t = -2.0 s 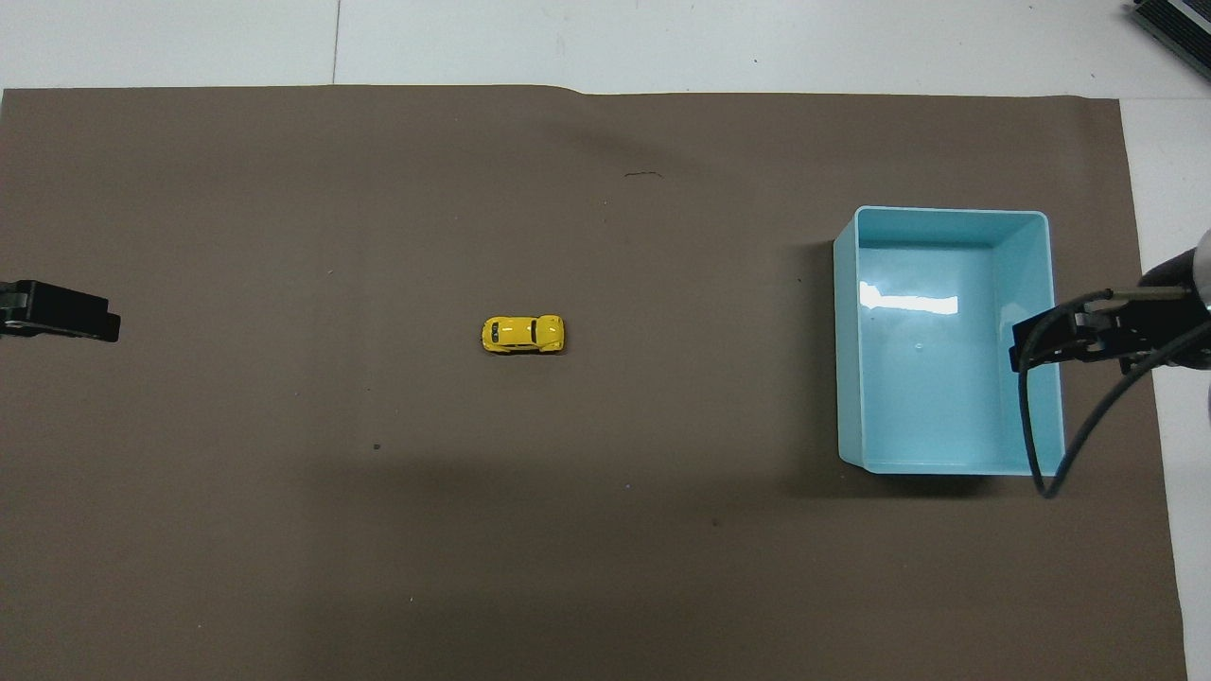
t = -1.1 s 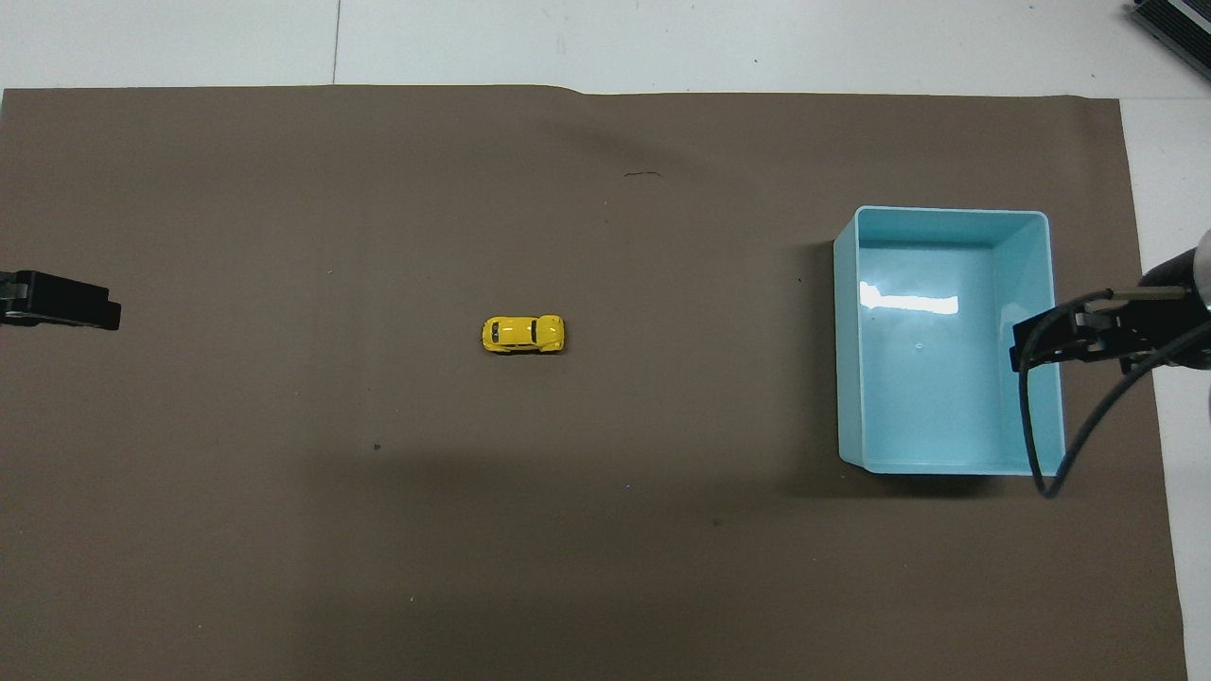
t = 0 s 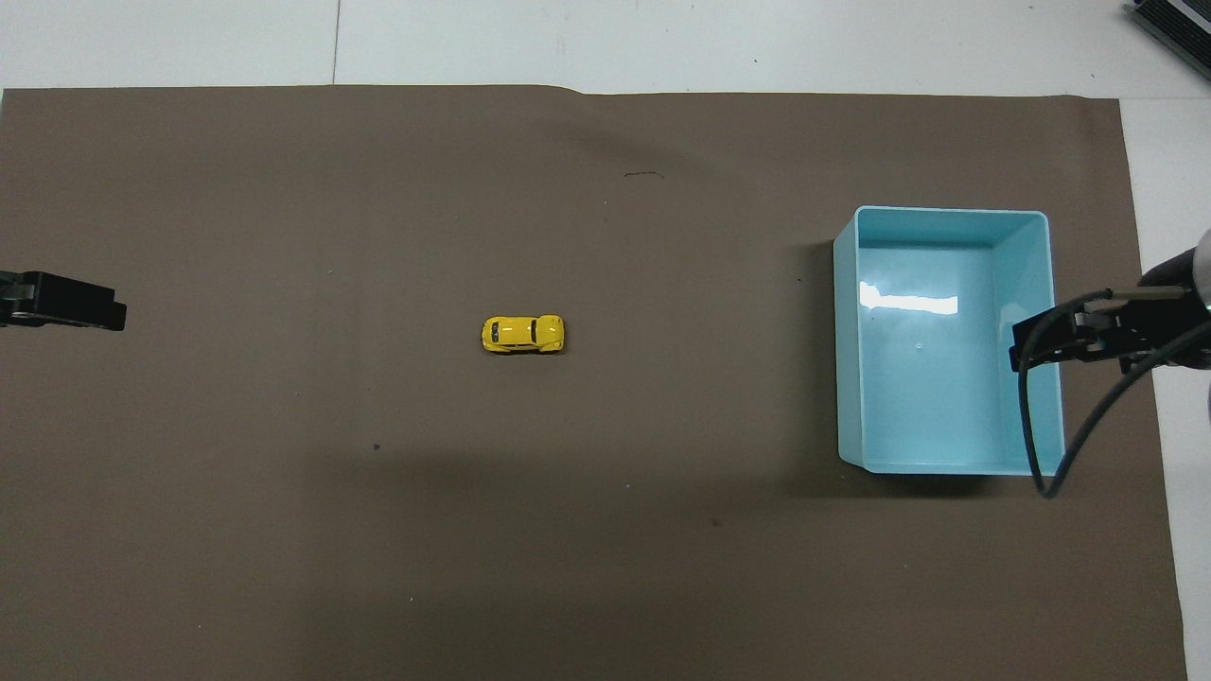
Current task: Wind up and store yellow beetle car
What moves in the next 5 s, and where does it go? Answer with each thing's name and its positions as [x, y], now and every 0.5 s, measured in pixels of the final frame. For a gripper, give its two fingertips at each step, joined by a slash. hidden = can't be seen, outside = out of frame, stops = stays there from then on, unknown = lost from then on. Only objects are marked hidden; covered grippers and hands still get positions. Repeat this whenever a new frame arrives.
robot's left gripper: [111, 316]/outside [112, 322]/[0, 320] [106, 321]/outside [107, 321]/outside [134, 317]/[22, 327] [137, 314]/[25, 331] [140, 307]/[31, 339] [166, 274]/[82, 347] [227, 238]/[189, 331] [268, 198]/[269, 293] [360, 227]/[364, 311]

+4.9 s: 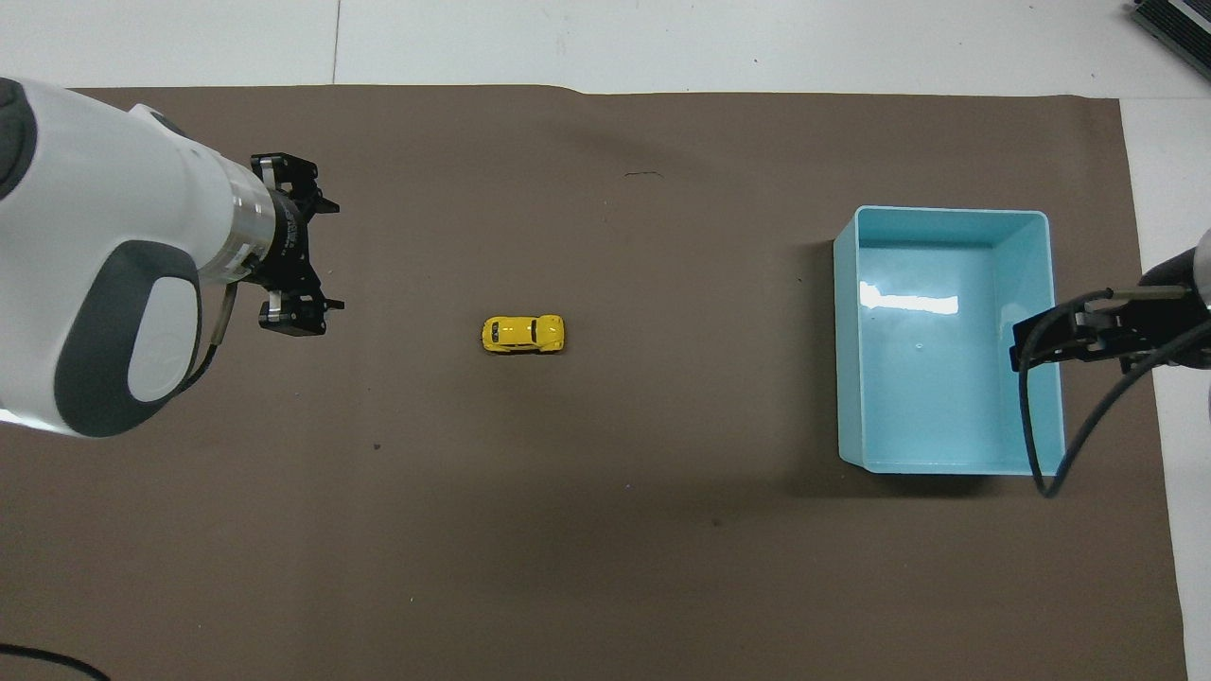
yellow beetle toy car: [522, 335] [522, 335] [522, 335] [522, 335] [522, 335] [522, 335] [517, 335] [503, 333] [471, 330] [457, 328] [426, 322]
robot's left gripper: [349, 222]/[353, 307] [429, 254]/[439, 329] [466, 265]/[478, 334] [509, 296]/[516, 361] [513, 304]/[520, 363] [517, 319]/[519, 349] [513, 319]/[515, 349] [491, 318]/[494, 348] [465, 315]/[467, 345] [447, 313]/[449, 343] [413, 305]/[415, 335]

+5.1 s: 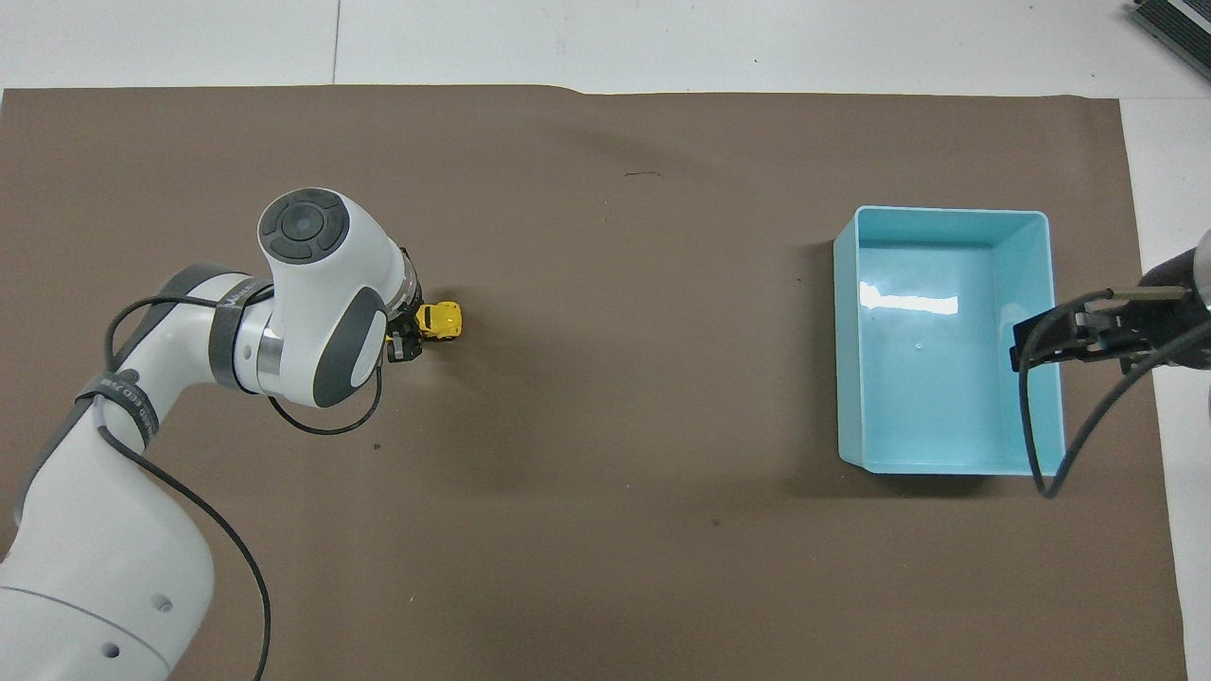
yellow beetle toy car: [422, 322] [428, 323] [480, 323] [704, 319] [787, 318] stops
robot's left gripper: [412, 305]/[414, 335] [397, 278]/[403, 332] [355, 238]/[365, 310] [334, 207]/[348, 285] [306, 202]/[318, 282] [284, 198]/[277, 284] [229, 194]/[200, 284] [194, 197]/[127, 272] [163, 232]/[63, 257] [155, 283]/[49, 281] [149, 286]/[43, 283]
robot's right gripper: [1122, 364]/[1019, 360] [1122, 364]/[1019, 360] [1122, 364]/[1019, 360] [1122, 364]/[1019, 360] [1122, 364]/[1019, 360] [1128, 365]/[1025, 359] [1141, 361]/[1039, 354] [1125, 361]/[1023, 331] [1099, 374]/[1005, 318] [1055, 385]/[981, 307] [991, 364]/[938, 284]

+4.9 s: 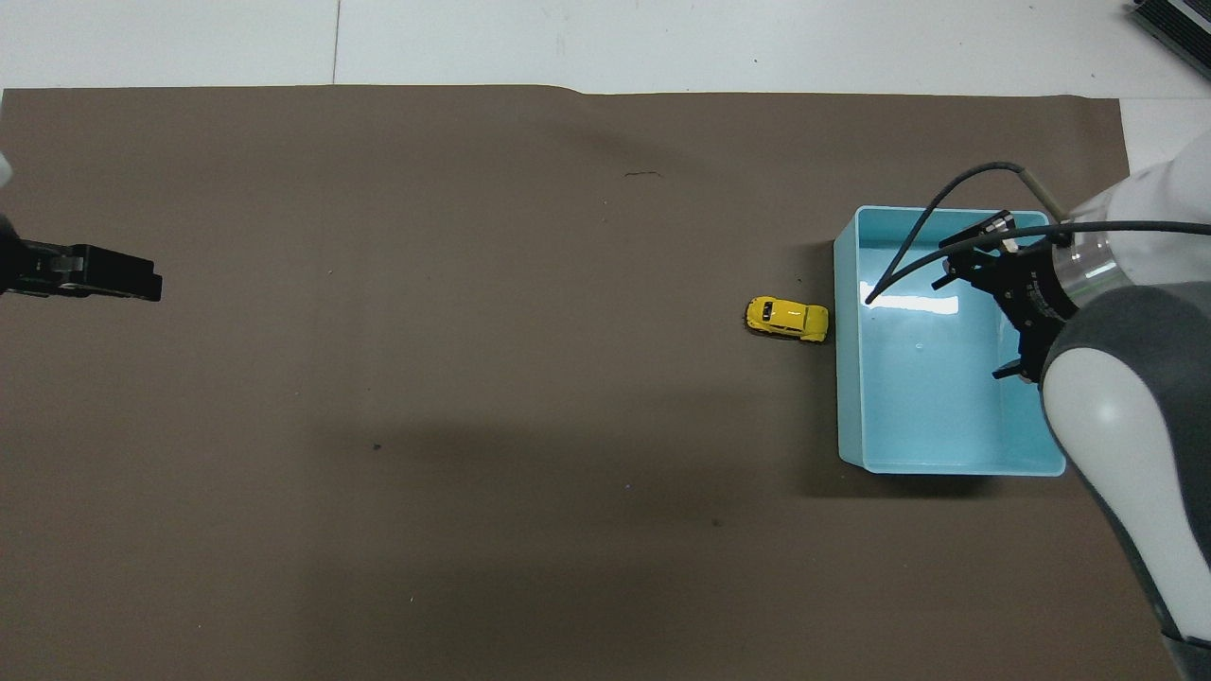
robot's left gripper: [147, 286]/[41, 283] [145, 291]/[36, 287] [125, 317]/[11, 312] [112, 318]/outside stops
robot's right gripper: [1006, 370]/[948, 289] [912, 349]/[882, 271] [855, 339]/[845, 262] [817, 337]/[810, 267] [786, 335]/[783, 270] [776, 350]/[776, 287] [786, 355]/[785, 294] [779, 344]/[777, 310] [773, 331]/[770, 296] [777, 322]/[771, 284] [802, 326]/[789, 286]

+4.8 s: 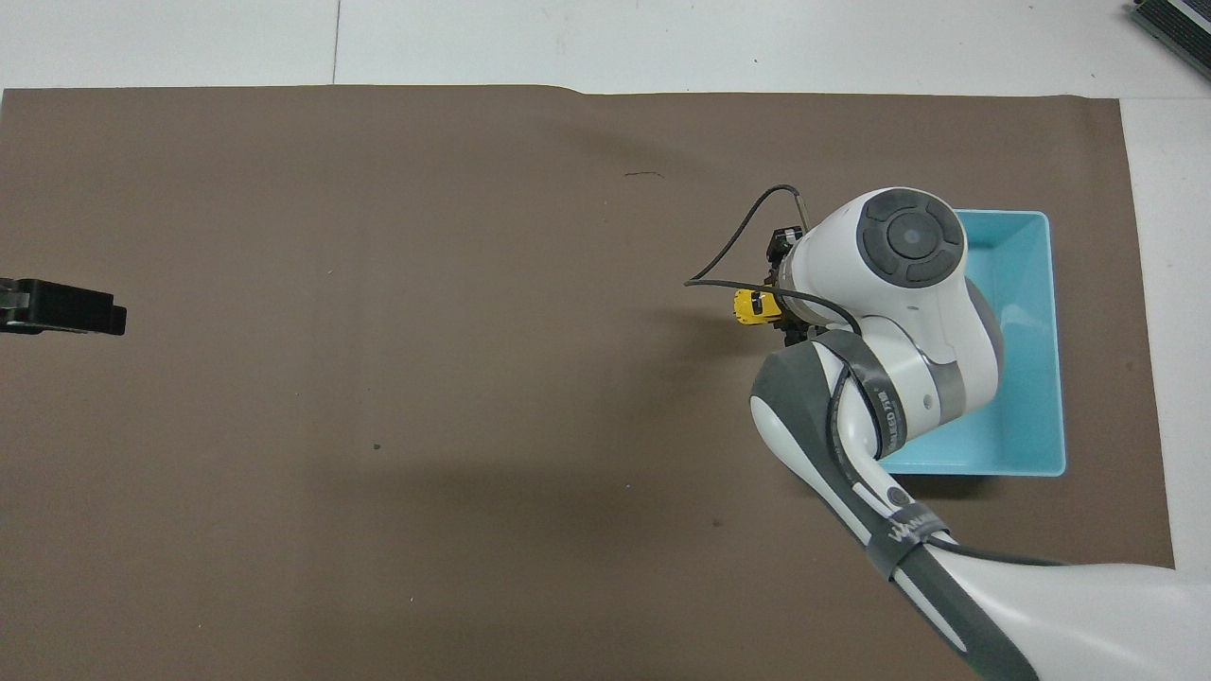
yellow beetle toy car: [780, 306] [818, 312] [871, 320] [942, 324] [983, 326] [992, 338] [964, 353] [944, 363] [936, 373] stops
robot's right gripper: [793, 327]/[783, 287] [827, 329]/[804, 291] [888, 333]/[852, 304] [955, 332]/[914, 313] [1007, 333]/[963, 325] [1000, 353]/[958, 348] [969, 359]/[931, 355] [959, 366]/[923, 363] [944, 379]/[910, 375] [969, 366]/[904, 360] [953, 353]/[883, 346]

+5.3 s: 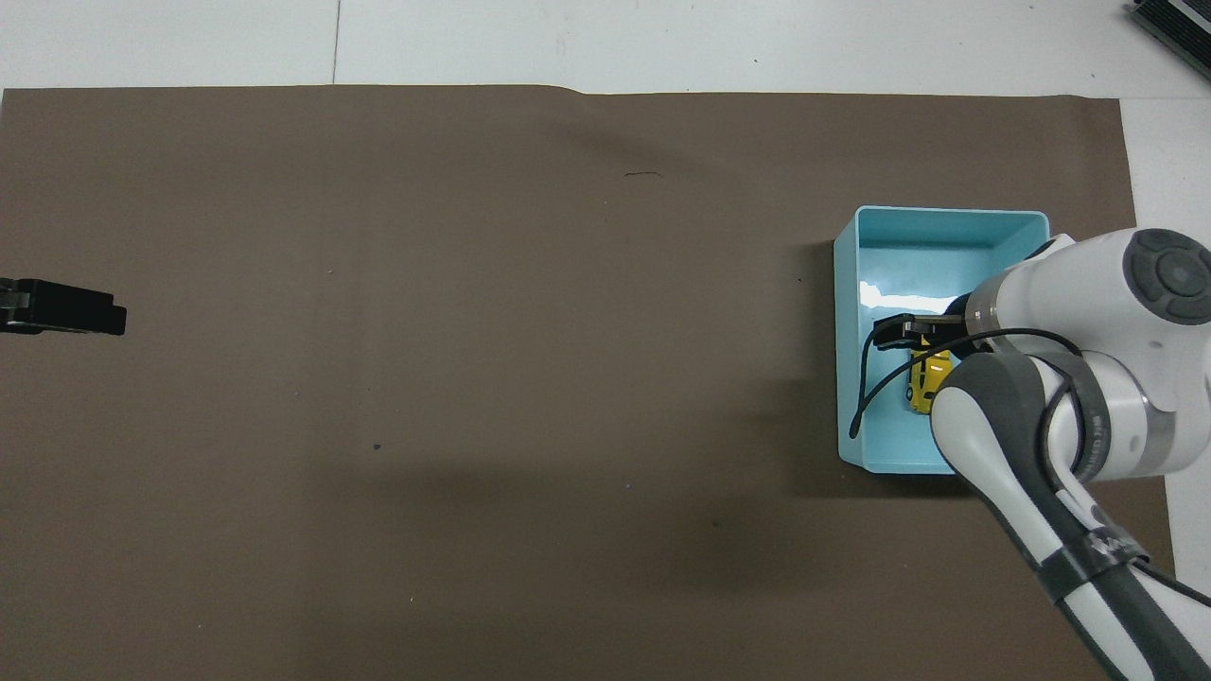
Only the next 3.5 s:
robot's right gripper: [983, 344]/[907, 336] [1031, 352]/[946, 339] [1088, 364]/[990, 350] [1124, 362]/[1020, 346] [1129, 356]/[1023, 341] [1126, 344]/[1020, 330] [1126, 349]/[1022, 332] [1142, 358]/[1037, 339]

